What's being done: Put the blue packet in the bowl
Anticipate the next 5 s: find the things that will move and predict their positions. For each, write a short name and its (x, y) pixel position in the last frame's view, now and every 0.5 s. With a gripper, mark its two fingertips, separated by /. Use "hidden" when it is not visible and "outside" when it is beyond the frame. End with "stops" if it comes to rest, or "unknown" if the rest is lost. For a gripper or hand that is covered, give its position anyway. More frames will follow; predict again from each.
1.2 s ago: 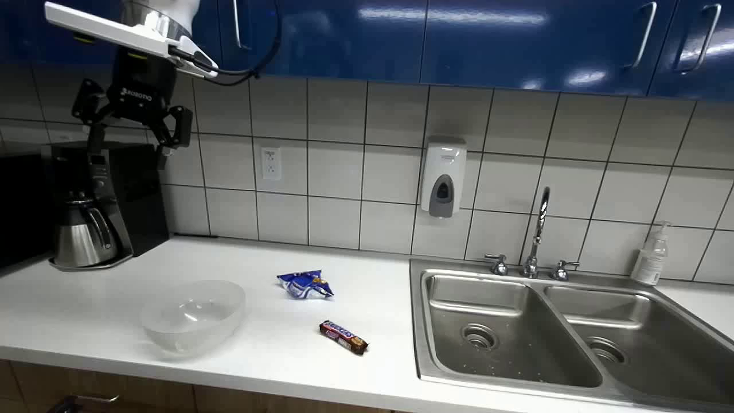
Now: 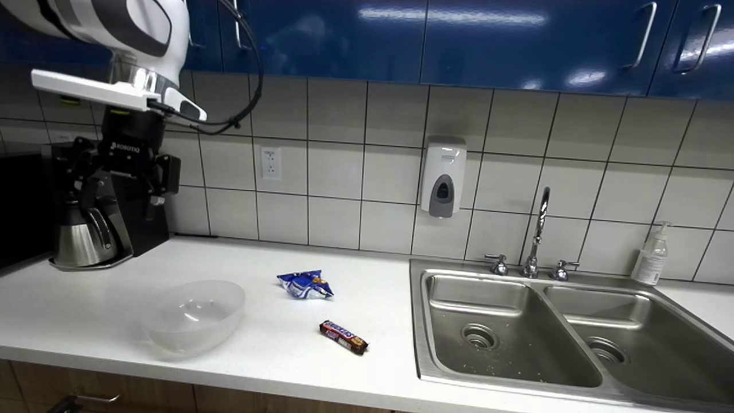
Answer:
gripper: (148, 219)/(89, 209) (166, 267)/(121, 258) (204, 275)/(172, 264) (239, 279)/(216, 268) (270, 276)/(252, 266) (297, 275)/(283, 266) (312, 274)/(301, 264) (314, 274)/(305, 264) (309, 279)/(302, 269) (308, 279)/(302, 272) (305, 278)/(304, 277)

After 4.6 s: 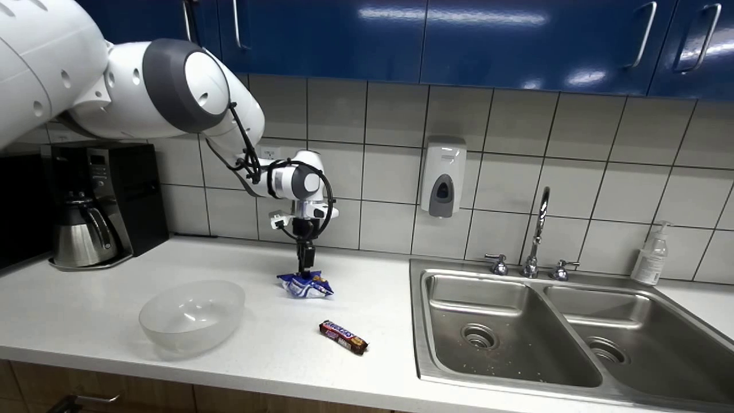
blue snack packet: (305, 285) (307, 281) (309, 258) (282, 254) (255, 252) (226, 268) (197, 285) (194, 301) (193, 312) stops
gripper: (307, 279)/(303, 273) (305, 276)/(305, 276) (306, 253)/(306, 253) (283, 239)/(283, 239) (254, 245)/(254, 245) (230, 257)/(230, 257) (194, 275)/(194, 275) (188, 292)/(188, 292) (188, 308)/(184, 306) (191, 292)/(172, 285) (190, 257)/(160, 250)

